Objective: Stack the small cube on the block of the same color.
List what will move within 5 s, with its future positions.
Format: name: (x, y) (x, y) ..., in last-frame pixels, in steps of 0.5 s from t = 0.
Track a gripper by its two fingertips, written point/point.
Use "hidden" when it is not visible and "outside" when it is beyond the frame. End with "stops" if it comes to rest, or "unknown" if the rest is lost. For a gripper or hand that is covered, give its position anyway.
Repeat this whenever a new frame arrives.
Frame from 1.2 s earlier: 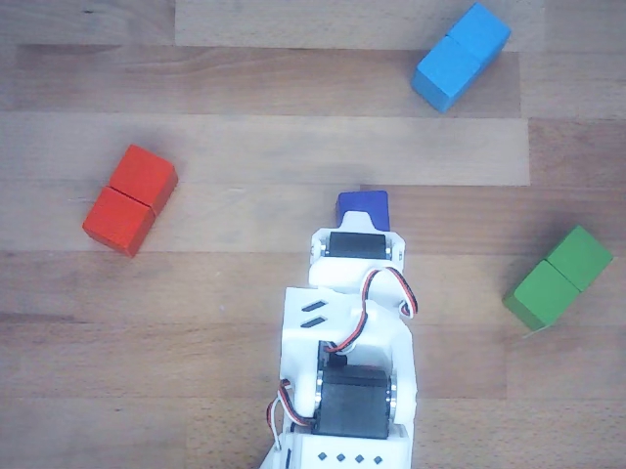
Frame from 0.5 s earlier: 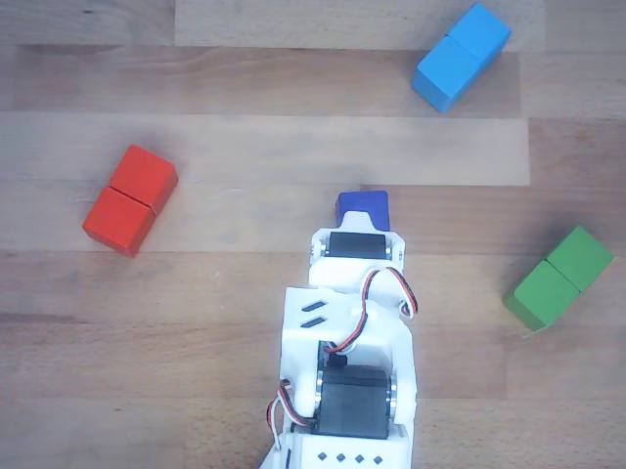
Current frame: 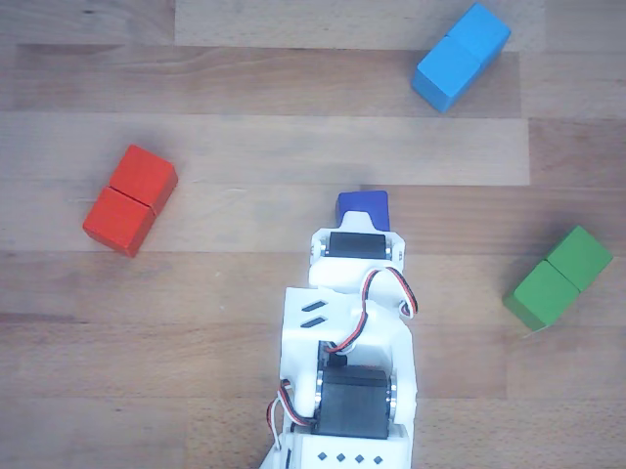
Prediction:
white robot gripper: (357, 213)/(356, 231) (357, 213)/(356, 231) (357, 213)/(356, 231) (359, 207)/(358, 226) (365, 182)/(363, 204) (374, 135)/(372, 161) (379, 118)/(377, 144) (379, 136)/(377, 159) (337, 134)/(338, 157) (338, 131)/(339, 154) (409, 131)/(405, 154)

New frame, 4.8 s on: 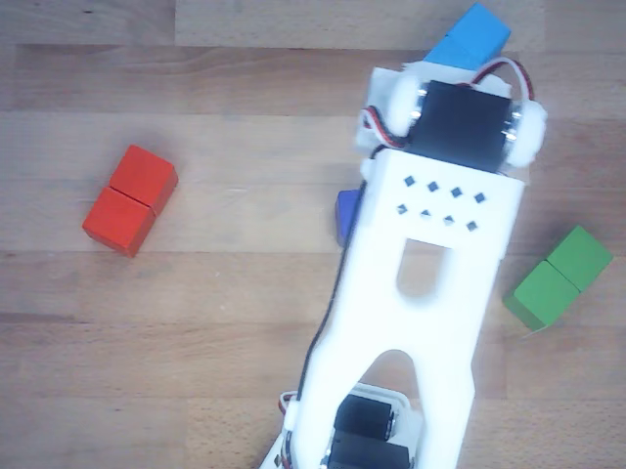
white robot gripper: (433, 133)/(427, 156) (372, 128)/(370, 151) (438, 133)/(431, 157) (369, 113)/(368, 139) (374, 188)/(372, 213) (372, 208)/(370, 232) (366, 221)/(364, 243) (360, 232)/(359, 251) stops

